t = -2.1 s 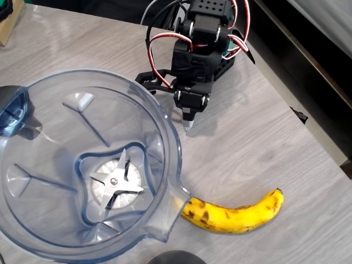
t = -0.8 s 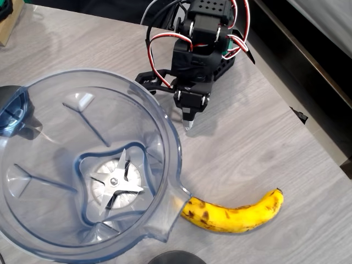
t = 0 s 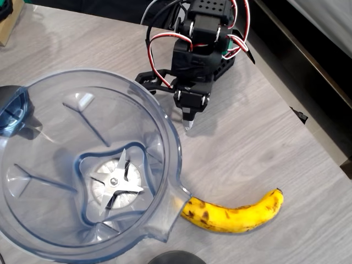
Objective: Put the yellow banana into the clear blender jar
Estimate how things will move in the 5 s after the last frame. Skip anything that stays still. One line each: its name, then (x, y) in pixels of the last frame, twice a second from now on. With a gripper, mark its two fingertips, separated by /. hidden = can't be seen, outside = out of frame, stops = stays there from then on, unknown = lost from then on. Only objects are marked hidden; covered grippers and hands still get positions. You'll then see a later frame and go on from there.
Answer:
gripper: (185, 133)/(185, 133) (204, 136)/(204, 136) (252, 143)/(252, 143) (265, 196)/(265, 196) (248, 208)/(245, 175) (248, 211)/(245, 179) (255, 214)/(253, 194) (262, 221)/(260, 205) (289, 232)/(283, 213) (281, 226)/(271, 199) (266, 215)/(255, 177)

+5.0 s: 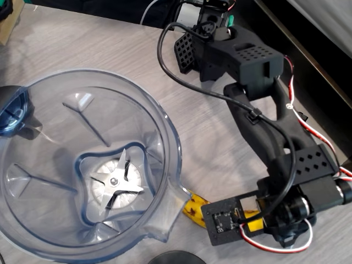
yellow banana: (231, 217) (229, 218) (230, 208) (232, 212) (269, 215) (316, 195) (185, 65) (63, 77) (84, 186) (80, 205) (80, 205)
gripper: (266, 215)/(255, 177) (253, 209)/(247, 181) (254, 210)/(251, 200) (259, 216)/(257, 206) (323, 219)/(315, 207) outside outside (76, 128)/(90, 130) (73, 219)/(106, 193) (76, 174)/(126, 147) (179, 85)/(179, 85)

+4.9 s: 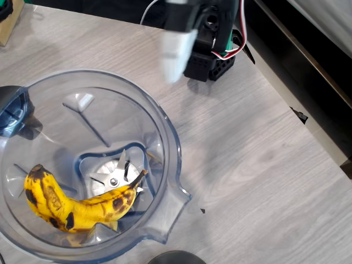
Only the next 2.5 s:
gripper: (165, 85)/(167, 85) (183, 123)/(183, 123) (181, 134)/(181, 134) stops

